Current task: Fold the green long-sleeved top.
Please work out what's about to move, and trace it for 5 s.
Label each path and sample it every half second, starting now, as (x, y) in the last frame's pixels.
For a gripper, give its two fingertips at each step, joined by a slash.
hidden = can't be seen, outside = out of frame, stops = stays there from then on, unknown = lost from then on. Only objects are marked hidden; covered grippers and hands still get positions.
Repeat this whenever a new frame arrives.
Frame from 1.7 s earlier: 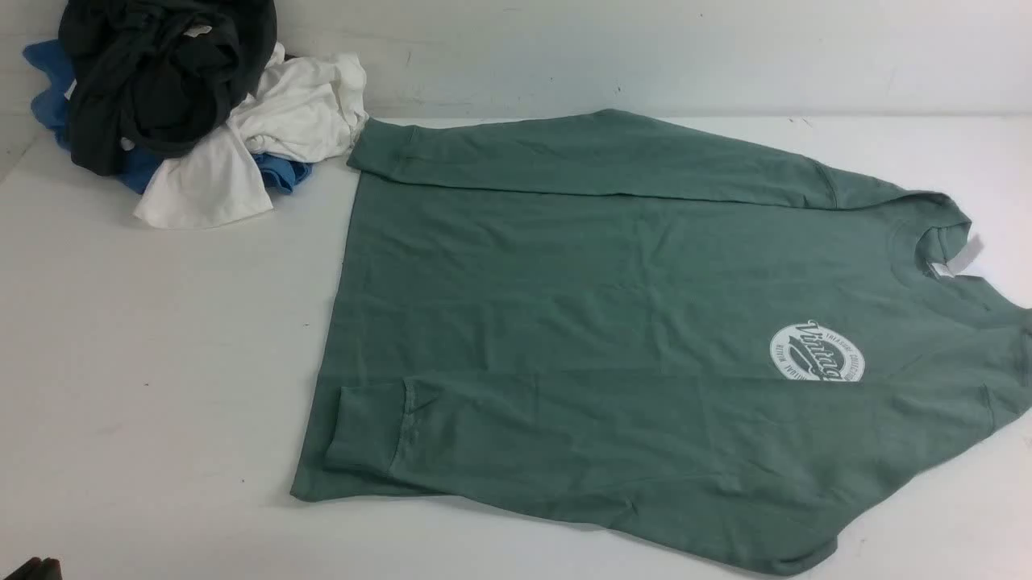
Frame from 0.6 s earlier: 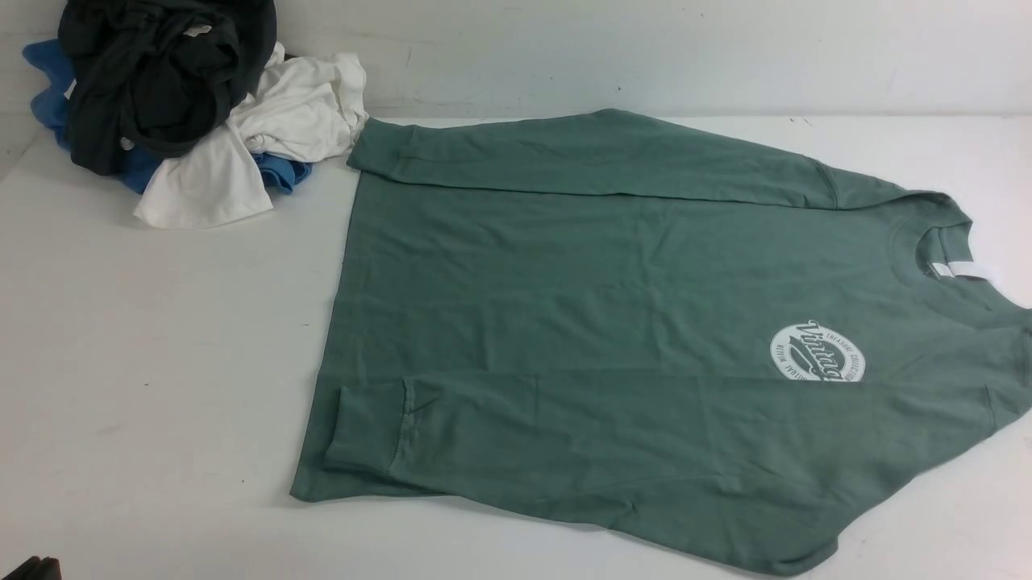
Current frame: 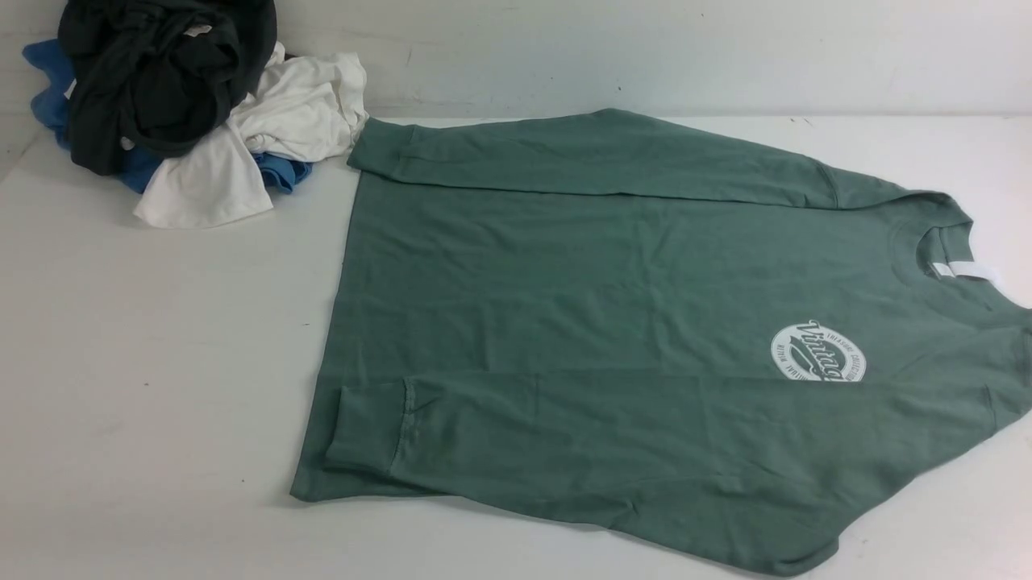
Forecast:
green long-sleeved top: (653, 329) (653, 329) (653, 329) (653, 329) (653, 329) (653, 331) (653, 332) (651, 327) (644, 317) (637, 311) (636, 313)
robot's left gripper: outside outside (155, 172)/(155, 172) (319, 373)/(319, 373) (341, 454)/(341, 454) (343, 405)/(344, 406) (335, 430)/(382, 444) (377, 393)/(377, 393) (389, 132)/(389, 132) (368, 189)/(398, 199) (343, 335)/(357, 342)
robot's right gripper: outside outside (889, 388)/(889, 388) (815, 426)/(815, 426) (763, 485)/(763, 485) (785, 438)/(785, 438) (771, 431)/(771, 431) (774, 437)/(774, 437) (800, 430)/(800, 430) (788, 416)/(788, 416) (726, 384)/(726, 384)

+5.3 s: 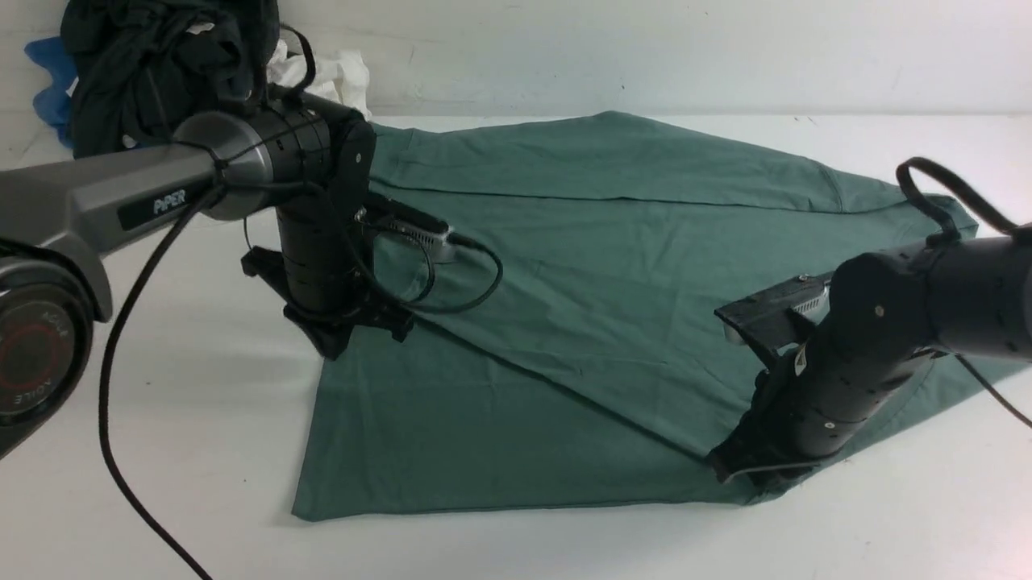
robot's left gripper: (336, 348)/(336, 348) (367, 137)/(393, 139) (353, 173)/(394, 167) (381, 152)/(383, 153) (367, 73)/(370, 73) (327, 150)/(362, 151) (331, 155)/(359, 155) (345, 133)/(346, 133) (319, 167)/(333, 166) (349, 178)/(367, 177) (354, 143)/(356, 143)
robot's right gripper: (758, 472)/(758, 472) (783, 469)/(783, 469) (765, 476)/(765, 476) (761, 483)/(761, 483) (759, 480)/(759, 480) (752, 467)/(752, 467) (748, 461)/(748, 461) stops

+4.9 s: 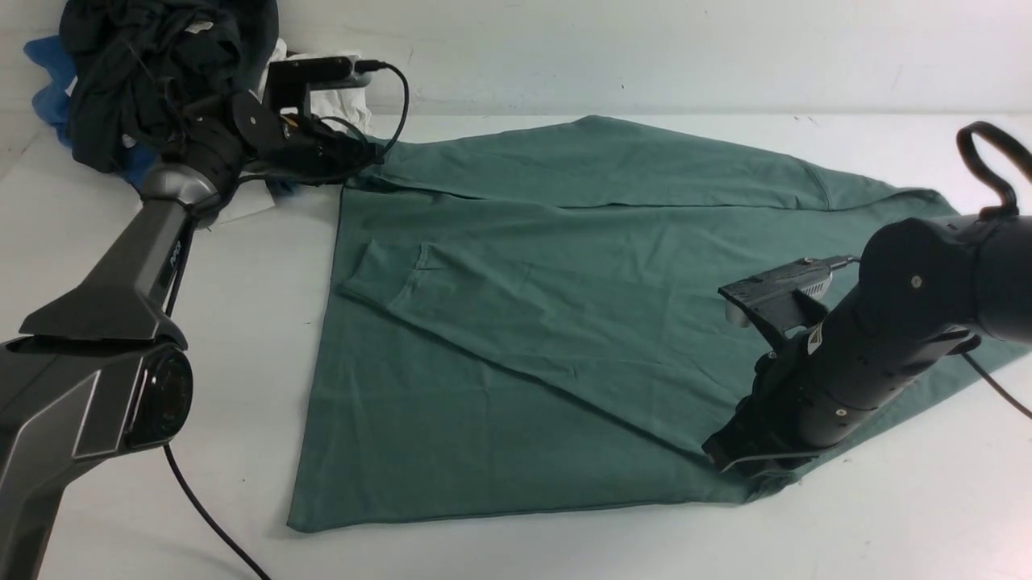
green long-sleeved top: (629, 321) (624, 317) (624, 321) (624, 321) (623, 322) (622, 323) (620, 325) (619, 329) (618, 332) (617, 333) (610, 330)
robot's left gripper: (357, 162)/(359, 162) (350, 127)/(353, 127) (337, 168)/(368, 165) (348, 161)/(349, 161) (338, 54)/(340, 54) (386, 178)/(389, 178) (389, 77)/(395, 78) (335, 356)/(354, 361) (318, 366)/(367, 397) (329, 498)/(336, 551) (289, 460)/(289, 461)
robot's right gripper: (745, 463)/(745, 463) (742, 457)/(742, 457) (741, 454)/(741, 454) (740, 452)/(740, 452) (745, 451)/(745, 451) (816, 373)/(816, 373) (878, 312)/(878, 312) (872, 311)/(872, 311) (863, 315)/(863, 315) (797, 352)/(797, 352) (832, 373)/(832, 373)

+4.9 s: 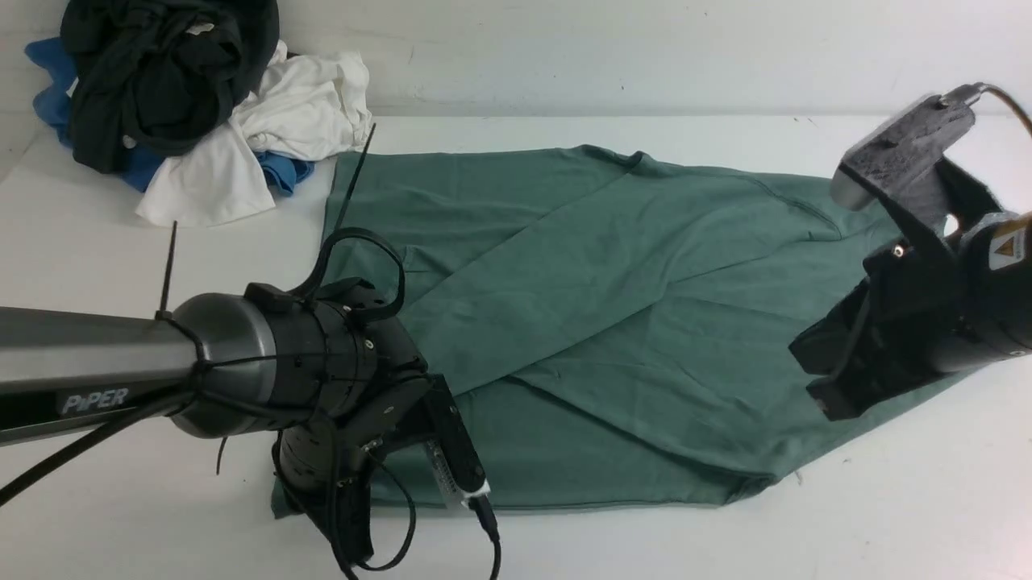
green long-sleeved top: (614, 329) (590, 333) (580, 335) (585, 306) (601, 289) (602, 285) (597, 282) (584, 266) (584, 266) (582, 263) (580, 258)
robot's left gripper: (311, 498)/(312, 500) (196, 384)/(197, 384) (190, 367)/(191, 368) (198, 284)/(199, 285) (285, 155)/(286, 155) (285, 192)/(309, 199) (273, 144)/(319, 161) (423, 268)/(423, 268) (423, 299)/(423, 299) (432, 300)/(432, 300) (422, 293)/(422, 293)
robot's right gripper: (809, 352)/(809, 352) (862, 461)/(874, 444) (862, 472)/(882, 443) (952, 353)/(953, 351) (890, 206)/(891, 205) (858, 233)/(874, 228) (715, 222)/(729, 216) (622, 266)/(622, 266) (661, 166)/(662, 166) (596, 226)/(596, 226) (670, 138)/(671, 138)

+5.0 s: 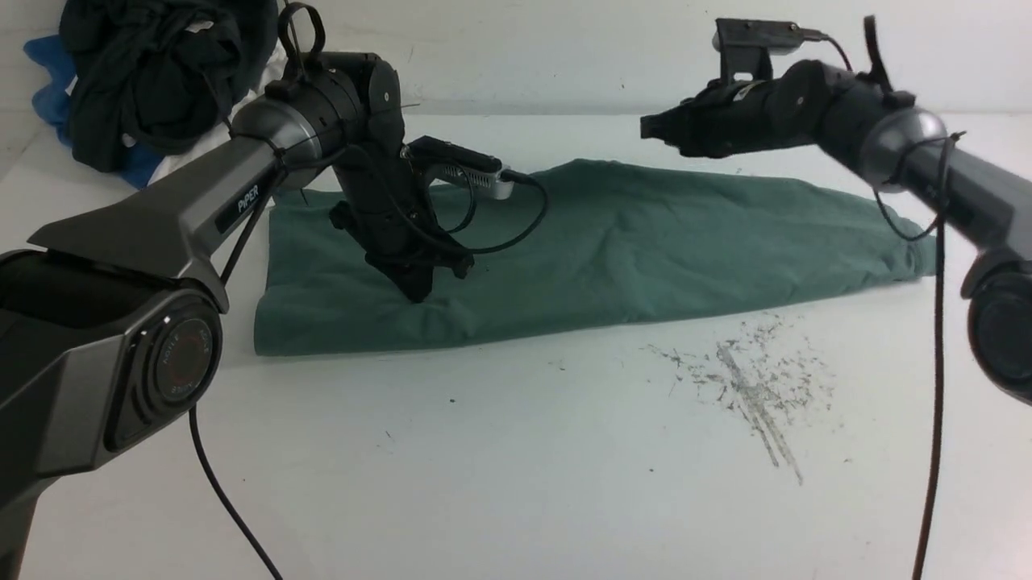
green long-sleeved top: (580, 258) (580, 258) (580, 258) (576, 267) (574, 271) (574, 271) (708, 276) (701, 284) (666, 286) (656, 285) (652, 284)
robot's left gripper: (422, 293)/(422, 293) (345, 177)/(345, 177) (374, 288)/(375, 288) (369, 265)/(369, 265) (338, 124)/(338, 124) (149, 217)/(149, 217) outside (26, 364)/(27, 364) (43, 393)/(43, 393) (85, 389)/(85, 389) (89, 367)/(89, 367)
robot's right gripper: (670, 138)/(671, 138) (728, 206)/(729, 205) (716, 274)/(717, 274) (784, 251)/(786, 250) (886, 260)/(934, 273) (871, 259)/(891, 268) outside (652, 120)/(655, 120) (538, 270)/(541, 269) (497, 299)/(505, 295) (553, 150)/(589, 125)

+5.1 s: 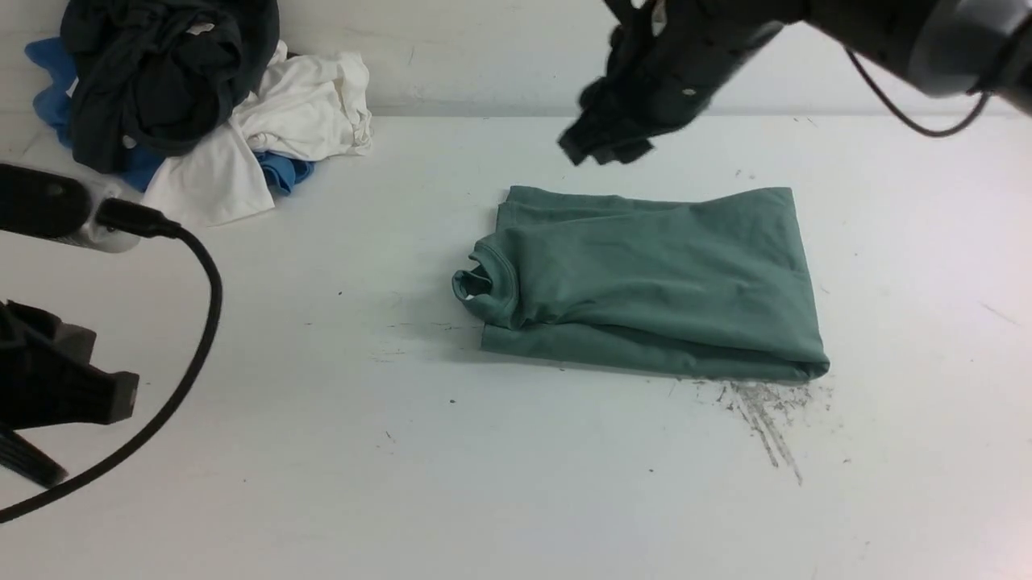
robot's left gripper: (78, 348)/(78, 348) (16, 343)/(16, 343) (17, 338)/(17, 338) (24, 336)/(24, 336) outside outside outside stops
robot's right gripper: (607, 154)/(636, 133) (759, 372)/(759, 372) (812, 337)/(812, 337) (557, 285)/(558, 285) (502, 247)/(502, 247) (970, 106)/(970, 105) outside outside outside outside outside

